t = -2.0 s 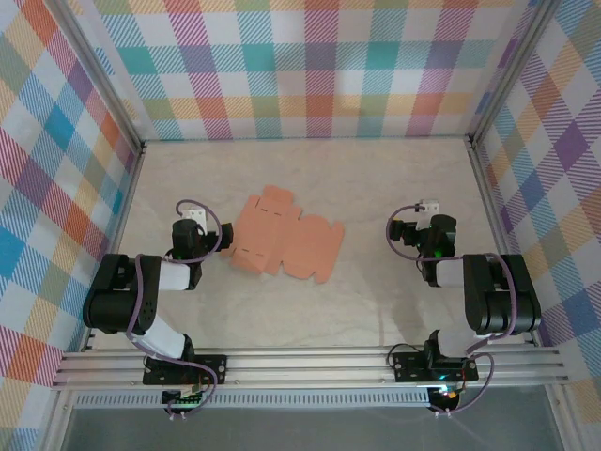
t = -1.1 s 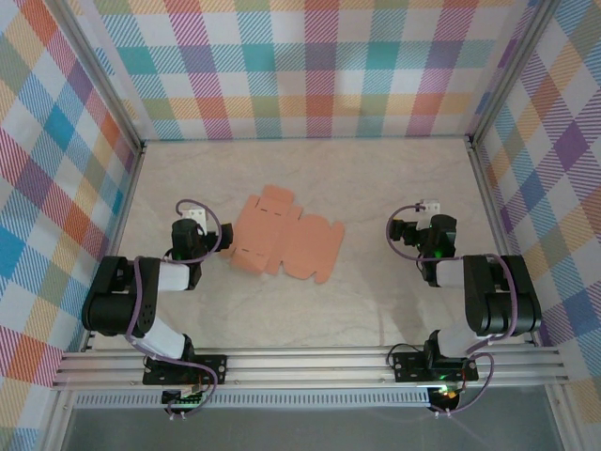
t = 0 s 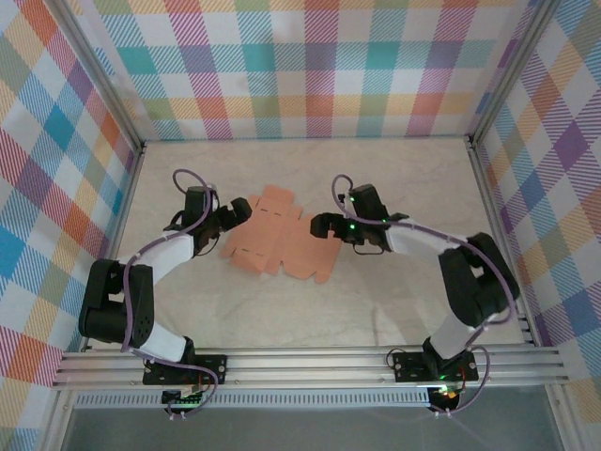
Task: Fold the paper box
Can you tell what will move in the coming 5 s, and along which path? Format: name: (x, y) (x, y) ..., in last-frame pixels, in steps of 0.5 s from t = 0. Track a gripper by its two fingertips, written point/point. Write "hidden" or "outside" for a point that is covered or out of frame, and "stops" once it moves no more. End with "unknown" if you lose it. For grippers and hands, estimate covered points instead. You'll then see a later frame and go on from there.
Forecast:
salmon paper box blank: (285, 236) (288, 235) (291, 233) (295, 230) (298, 228) (302, 228) (310, 229) (313, 233) (311, 232) (311, 234) (309, 238)
robot's left gripper: (220, 222)/(246, 208) (246, 242)/(272, 228) (254, 228)/(279, 213) (276, 197)/(300, 184) (266, 198)/(292, 186) (275, 244)/(302, 232) (275, 245)/(301, 234) (275, 224)/(301, 213) (284, 226)/(312, 219) (285, 241)/(304, 236) (295, 229)/(313, 223)
robot's right gripper: (314, 228)/(339, 233) (301, 213)/(325, 220) (317, 228)/(342, 234) (305, 257)/(329, 259) (310, 230)/(336, 228) (302, 187)/(327, 190) (323, 204)/(348, 211) (338, 239)/(363, 248) (339, 210)/(364, 220) (336, 225)/(358, 235) (349, 218)/(369, 232)

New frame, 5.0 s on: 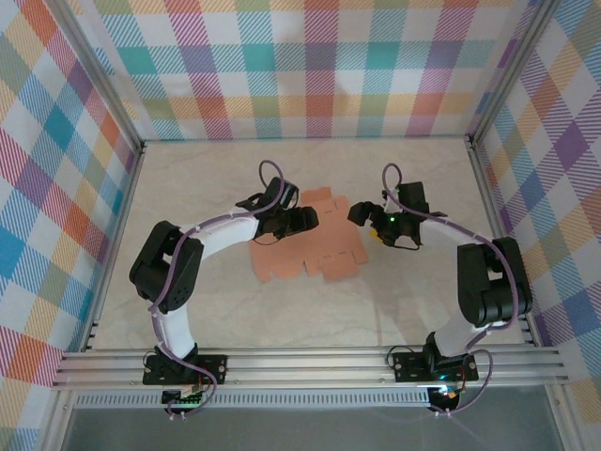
salmon paper box blank: (309, 238) (310, 236) (311, 234) (311, 234) (315, 234) (326, 234) (336, 231) (340, 228) stops
robot's left gripper: (295, 229)/(313, 223) (300, 239)/(307, 236) (301, 238)/(308, 236) (300, 238)/(308, 236) (297, 237)/(317, 230) (258, 236)/(285, 223) (253, 242)/(280, 230) (252, 243)/(278, 231) stops
robot's right gripper: (349, 218)/(369, 232) (349, 223)/(364, 238) (349, 225)/(355, 231) (352, 221)/(356, 223) (353, 224)/(353, 224) (363, 219)/(363, 219) (372, 219)/(372, 219) (377, 214)/(377, 214) (382, 219)/(382, 219) (376, 217)/(377, 217) (378, 214)/(378, 214)

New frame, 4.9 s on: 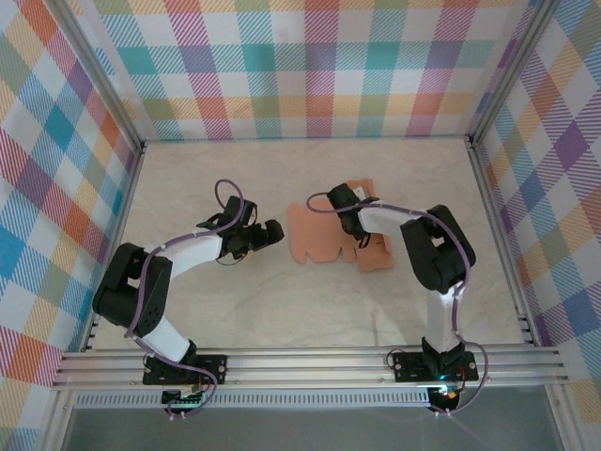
salmon paper box blank: (342, 228) (334, 229) (327, 232) (318, 237) (312, 241) stops
robot's left gripper: (250, 246)/(277, 235) (250, 245)/(277, 233) (261, 213)/(288, 202) (307, 179)/(331, 168) (319, 187)/(338, 179) (323, 196)/(339, 188) (329, 200)/(342, 192) (318, 197)/(340, 187) (320, 197)/(339, 189) (327, 201)/(336, 197) (327, 202)/(337, 197)
robot's right gripper: (378, 218)/(379, 218) (371, 217)/(371, 217) (356, 212)/(357, 212) (348, 216)/(348, 216) (345, 214)/(345, 213) (346, 214)/(346, 214) (347, 215)/(347, 215) (346, 215)/(346, 215) stops

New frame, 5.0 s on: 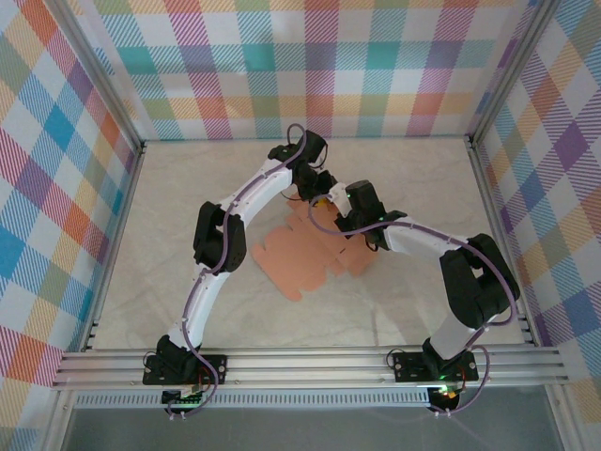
salmon paper box blank: (314, 243) (313, 243) (317, 249) (320, 252) (320, 251) (321, 251) (323, 251) (326, 249) (325, 245) stops
robot's left gripper: (327, 202)/(337, 197) (322, 206)/(341, 197) (276, 195)/(303, 186) (262, 212)/(282, 212) (283, 227)/(295, 228) (293, 232)/(296, 232) (297, 236)/(299, 236) (308, 238)/(309, 239) (307, 236)/(310, 238) (309, 238)/(313, 242) (291, 210)/(318, 223)

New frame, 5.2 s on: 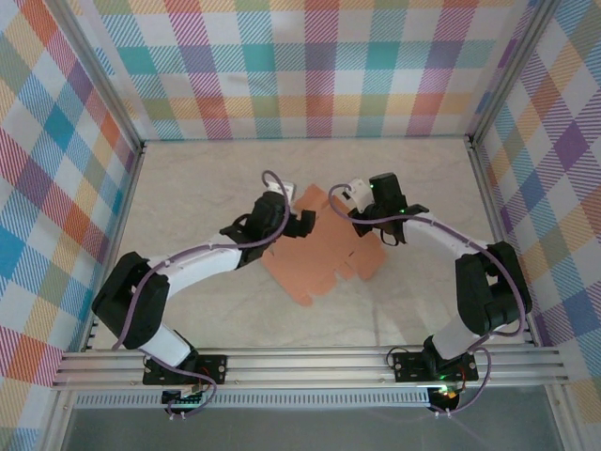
salmon paper box blank: (323, 243) (322, 253) (321, 258) (321, 260) (321, 262) (322, 262) (321, 258) (317, 251) (313, 244) stops
robot's left gripper: (276, 205)/(308, 212) (297, 203)/(314, 210) (319, 215)/(324, 218) (320, 220)/(320, 220) (319, 222)/(319, 222) (319, 222)/(319, 222) (298, 208)/(318, 217) (246, 188)/(275, 185) (229, 194)/(257, 187) (251, 202)/(274, 196) (255, 212)/(275, 207)
robot's right gripper: (352, 214)/(352, 214) (349, 221)/(349, 221) (346, 223)/(346, 223) (343, 227)/(349, 221) (350, 233)/(356, 228) (353, 234)/(353, 233) (358, 228)/(358, 228) (355, 207)/(355, 207) (335, 210)/(336, 210) (327, 211)/(327, 211) (324, 211)/(324, 211)

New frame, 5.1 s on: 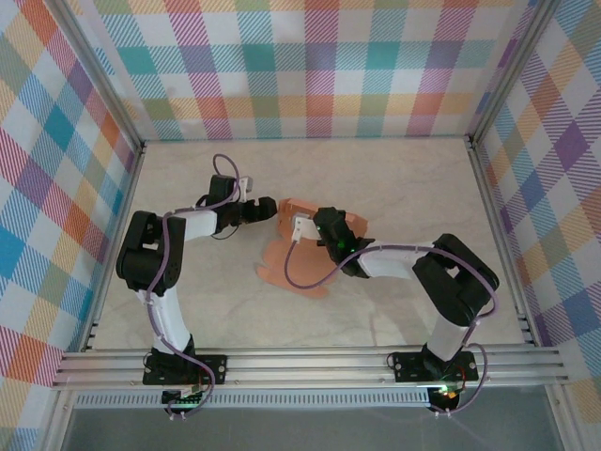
robot's left gripper: (255, 213)/(275, 208) (256, 217)/(276, 214) (264, 219)/(279, 219) (275, 221)/(284, 222) (276, 223)/(287, 224) (277, 224)/(285, 225) (280, 223)/(284, 224) (281, 223)/(282, 224) (279, 224)/(280, 224) (286, 227)/(287, 228) (299, 234)/(300, 235)
robot's right gripper: (323, 211)/(323, 211) (320, 212)/(320, 212) (320, 214)/(320, 214) (319, 216)/(319, 216) (316, 218)/(317, 217) (314, 221)/(314, 220) (313, 222)/(313, 222) (309, 229)/(311, 220) (308, 243)/(322, 218) (334, 184)/(358, 182) (317, 201)/(330, 208)

